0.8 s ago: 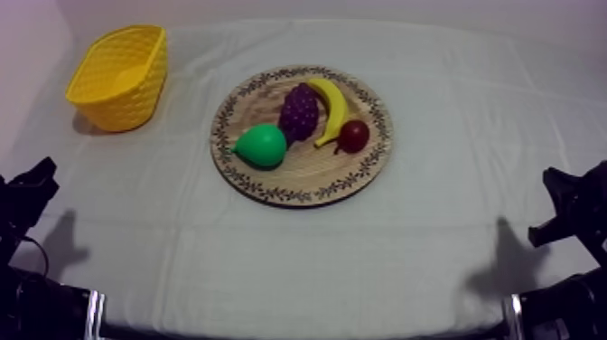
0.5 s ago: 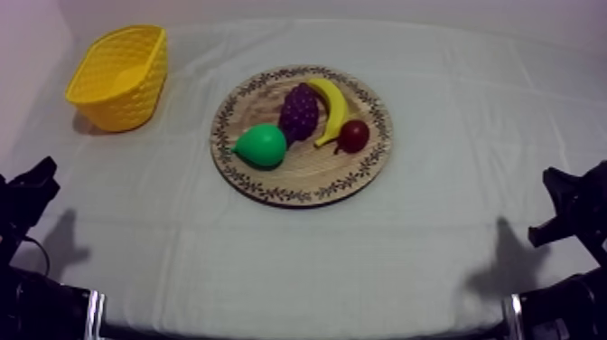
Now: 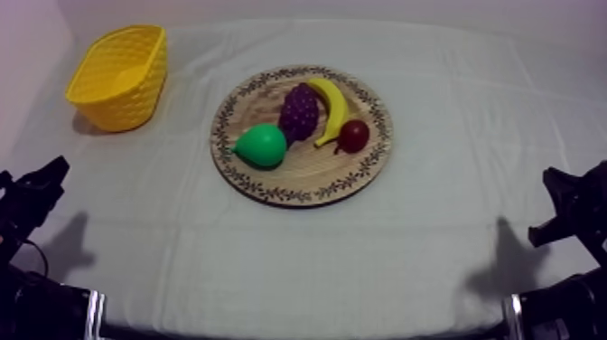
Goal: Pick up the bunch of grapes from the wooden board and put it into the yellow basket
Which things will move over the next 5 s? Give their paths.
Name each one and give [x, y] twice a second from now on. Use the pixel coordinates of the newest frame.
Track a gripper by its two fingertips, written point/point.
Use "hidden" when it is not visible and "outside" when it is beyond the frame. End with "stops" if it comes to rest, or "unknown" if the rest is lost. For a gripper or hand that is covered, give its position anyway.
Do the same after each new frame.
purple bunch of grapes: [299, 114] [299, 114] [299, 114] [299, 114] [299, 114] [299, 114] [299, 114] [299, 114] [299, 114] [298, 106] [296, 96]
robot's left gripper: [65, 157]/[65, 157] [82, 138]/[82, 138] [108, 87]/[108, 87] [201, 48]/[201, 48] [283, 48]/[283, 48] [276, 55]/[308, 62] [262, 65]/[322, 82] [274, 83]/[332, 100] [277, 98]/[332, 112] [279, 101]/[331, 115] [282, 110]/[321, 121]

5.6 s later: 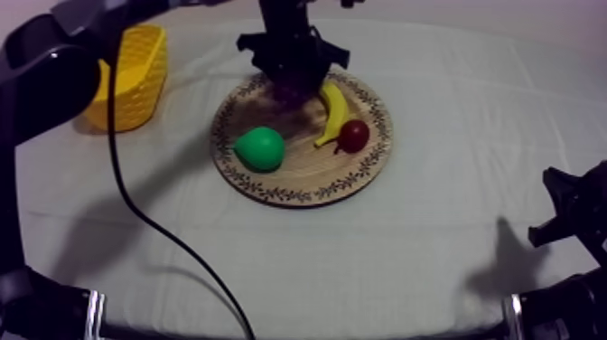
purple bunch of grapes: [295, 85] [255, 47] [200, 20] [128, 15] [97, 21] [101, 43] [112, 73] [119, 91] [122, 94] stops
robot's left gripper: [278, 78]/[319, 90] [260, 34]/[306, 45] [188, 19]/[230, 25] [119, 17]/[156, 17] [85, 25]/[120, 23] [92, 49]/[127, 46] [100, 75]/[135, 70] [84, 67]/[132, 58] [63, 62]/[114, 57] [43, 109]/[92, 113] [44, 147]/[57, 148]

